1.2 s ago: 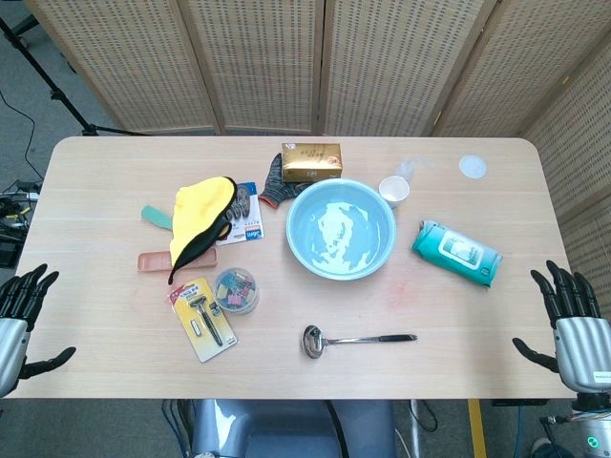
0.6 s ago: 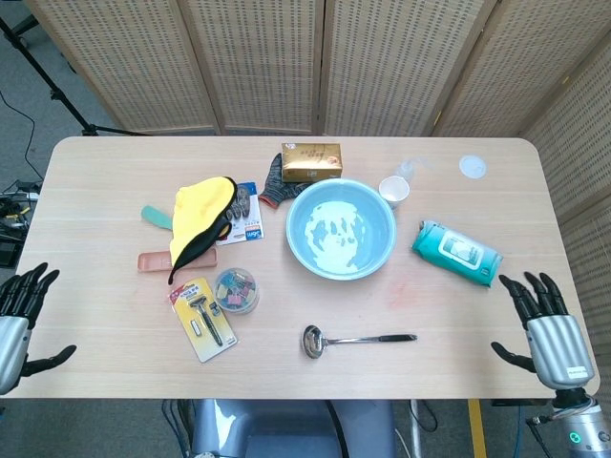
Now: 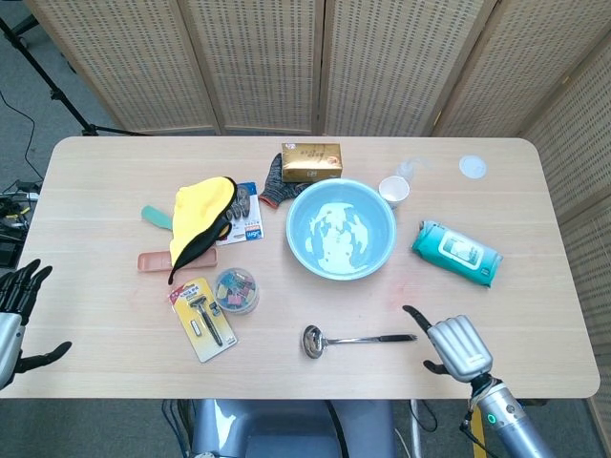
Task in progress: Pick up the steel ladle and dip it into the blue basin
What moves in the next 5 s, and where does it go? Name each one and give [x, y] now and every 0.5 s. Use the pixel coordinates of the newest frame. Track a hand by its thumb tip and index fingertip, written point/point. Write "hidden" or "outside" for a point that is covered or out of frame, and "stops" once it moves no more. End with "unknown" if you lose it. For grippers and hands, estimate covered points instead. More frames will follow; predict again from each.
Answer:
steel ladle with black handle: [358, 341] [358, 341] [358, 341] [358, 341] [358, 341] [358, 341] [358, 340] [360, 340] [360, 335] [359, 324] [357, 285]
left robot hand: [71, 343]/[52, 267] [69, 343]/[49, 266] [66, 342]/[44, 265] [65, 342]/[42, 264] [64, 342]/[41, 264] [65, 342]/[42, 264] [66, 341]/[43, 264] [65, 341]/[42, 264] [66, 341]/[43, 265] [66, 342]/[43, 265] [62, 339]/[38, 263]
right robot hand: [425, 363]/[404, 307] [383, 362]/[368, 327] [380, 354]/[367, 323] [380, 351]/[369, 325] [383, 347]/[373, 326] [386, 343]/[377, 327] [387, 342]/[379, 328] [386, 338]/[381, 329] [386, 331]/[383, 322] [385, 319]/[381, 310] [384, 281]/[380, 272]

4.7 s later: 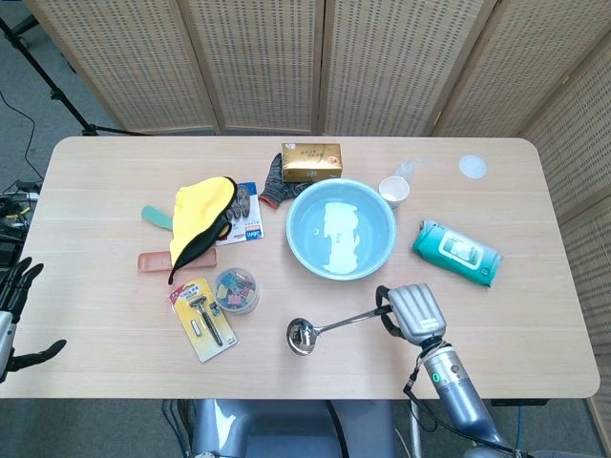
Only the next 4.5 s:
steel ladle with black handle: [358, 320] [362, 261] [384, 207] [386, 204] [387, 206] [384, 211] [377, 224] [379, 234] [384, 226] [380, 221]
left robot hand: [66, 342]/[43, 264] [60, 337]/[35, 261] [58, 332]/[32, 256] [63, 330]/[40, 256] [65, 329]/[41, 255] [66, 331]/[44, 256] [69, 332]/[48, 257] stops
right robot hand: [384, 315]/[379, 305] [389, 258]/[386, 249] [407, 208]/[407, 197] [402, 204]/[405, 193] [395, 207]/[398, 196] [388, 213]/[391, 202] [385, 226]/[388, 215] [397, 234]/[398, 222] [405, 225]/[406, 214] [402, 220]/[403, 209]

